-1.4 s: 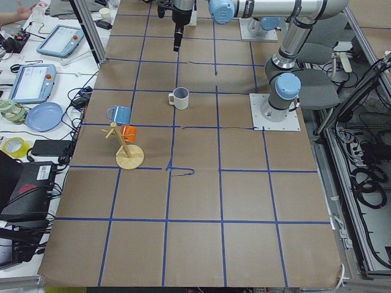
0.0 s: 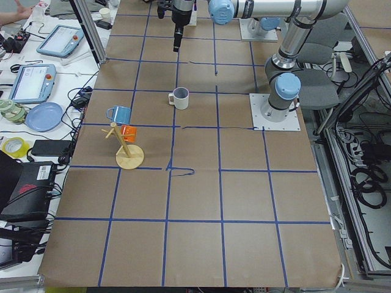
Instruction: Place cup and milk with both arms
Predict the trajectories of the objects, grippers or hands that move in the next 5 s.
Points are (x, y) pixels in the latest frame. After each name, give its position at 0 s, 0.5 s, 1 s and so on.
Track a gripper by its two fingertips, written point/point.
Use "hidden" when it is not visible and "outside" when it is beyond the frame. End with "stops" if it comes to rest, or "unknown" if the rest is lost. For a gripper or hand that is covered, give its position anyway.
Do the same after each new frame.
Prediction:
white mug: (180, 98) (180, 98) (180, 98) (180, 98) (180, 98) (180, 98) (178, 93) (176, 88) (174, 82) (176, 73) (177, 64)
black robot gripper: (176, 51)/(177, 47) (176, 51)/(177, 47) (175, 66)/(176, 61) (175, 82)/(175, 77) (175, 96)/(175, 90) (176, 105)/(177, 99) (175, 98)/(175, 93) (174, 91)/(174, 87) (173, 84)/(174, 80) (175, 75)/(176, 71) (177, 66)/(177, 62)

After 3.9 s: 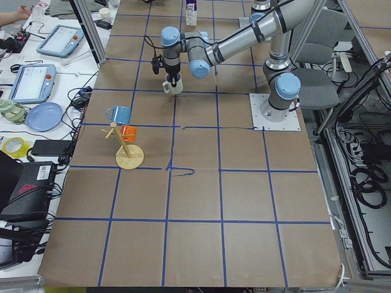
white mug: (174, 84) (175, 75) (177, 66) (178, 57) (174, 57) stops
white and blue milk carton: (191, 12) (191, 12) (191, 12) (191, 12) hidden hidden hidden hidden hidden (178, 44) (178, 44)
black robot gripper: (173, 86)/(173, 82) (175, 77)/(175, 73) (176, 68)/(177, 64) (178, 59)/(179, 55) (175, 58)/(175, 54) (172, 57)/(173, 52) stops

